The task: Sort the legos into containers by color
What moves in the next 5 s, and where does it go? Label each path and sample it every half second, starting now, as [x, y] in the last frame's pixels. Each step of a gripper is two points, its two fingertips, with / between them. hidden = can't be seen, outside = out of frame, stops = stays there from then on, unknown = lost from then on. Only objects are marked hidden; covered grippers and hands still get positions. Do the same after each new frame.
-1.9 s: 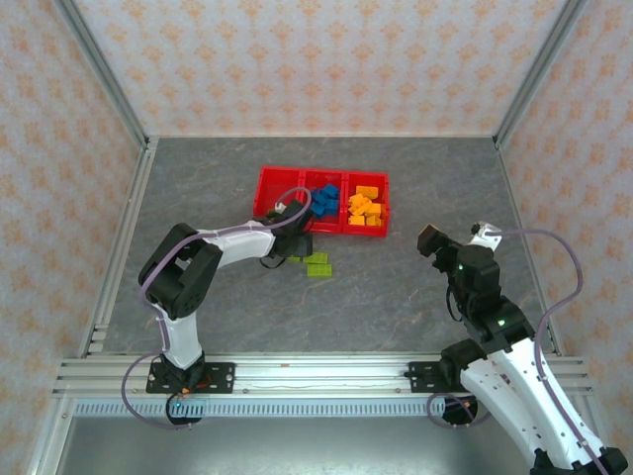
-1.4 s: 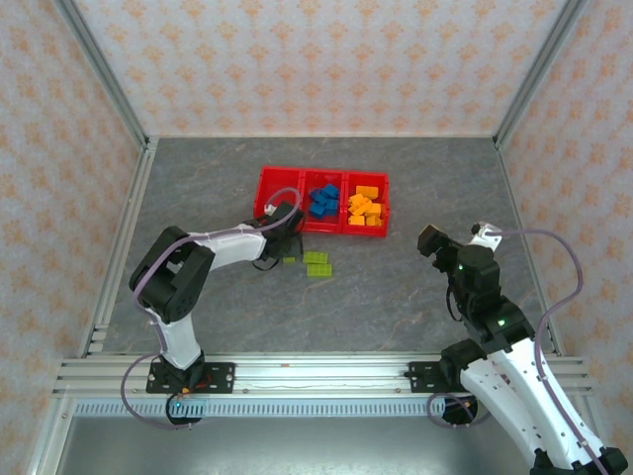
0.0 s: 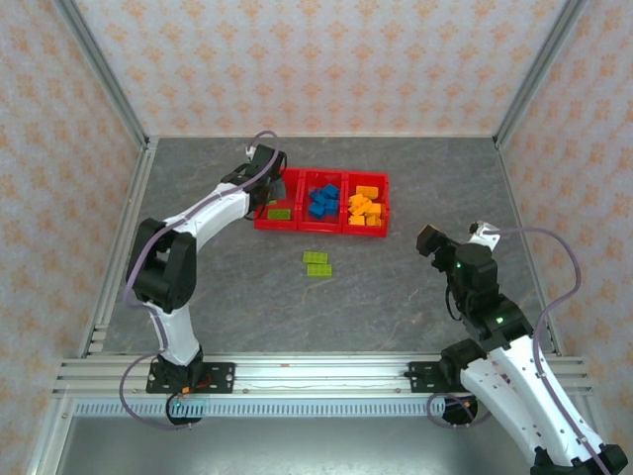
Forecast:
robot's left gripper: [263, 186]/[272, 185] [270, 180]/[281, 179] [263, 180]/[283, 179] [267, 174]/[302, 175] [278, 227]/[311, 233] [295, 249]/[329, 253] [300, 248]/[329, 253] [301, 255]/[326, 259] [305, 255]/[325, 258] [299, 237]/[318, 239] [275, 181]/[295, 181]

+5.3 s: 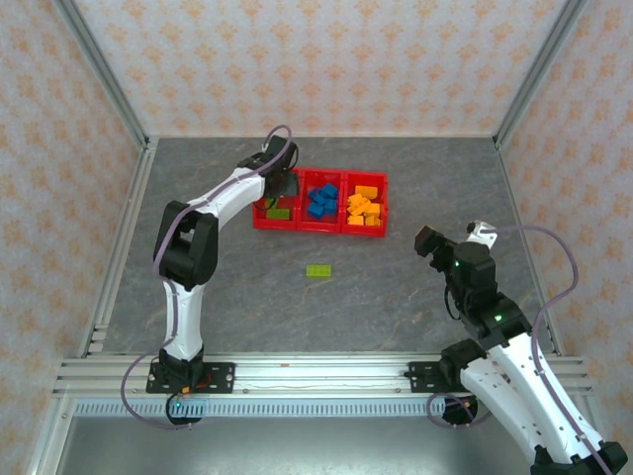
robot's left gripper: [271, 188]/[290, 187] [273, 185]/[293, 183] [270, 185]/[295, 183] [272, 194]/[306, 193] [291, 238]/[325, 242] [305, 259]/[339, 263] [303, 264]/[337, 268] [305, 268]/[332, 271] [297, 265]/[315, 266] [266, 195]/[286, 196] [268, 174]/[286, 177]

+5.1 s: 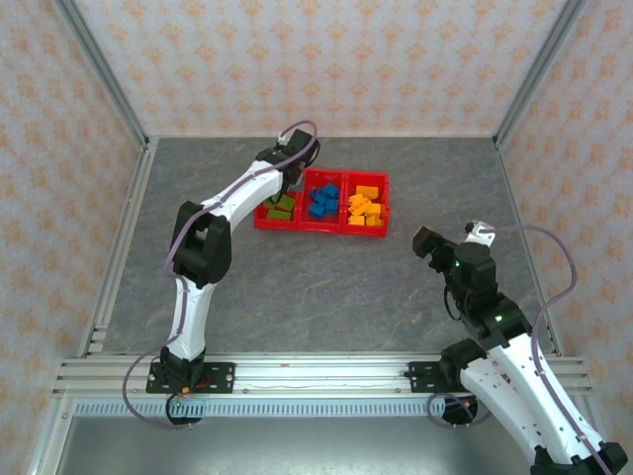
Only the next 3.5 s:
robot's left gripper: [268, 175]/[286, 178] [264, 174]/[287, 176] [249, 155]/[286, 152] [217, 175]/[254, 166] [194, 211]/[230, 202] [174, 231]/[210, 217] [170, 252]/[206, 238] [171, 232]/[206, 221]
robot's right gripper: [426, 230]/[458, 245] [425, 229]/[458, 244] [424, 229]/[457, 244] [428, 228]/[461, 244] [436, 214]/[471, 230] [426, 222]/[461, 230] [439, 219]/[472, 231] [436, 216]/[470, 228]

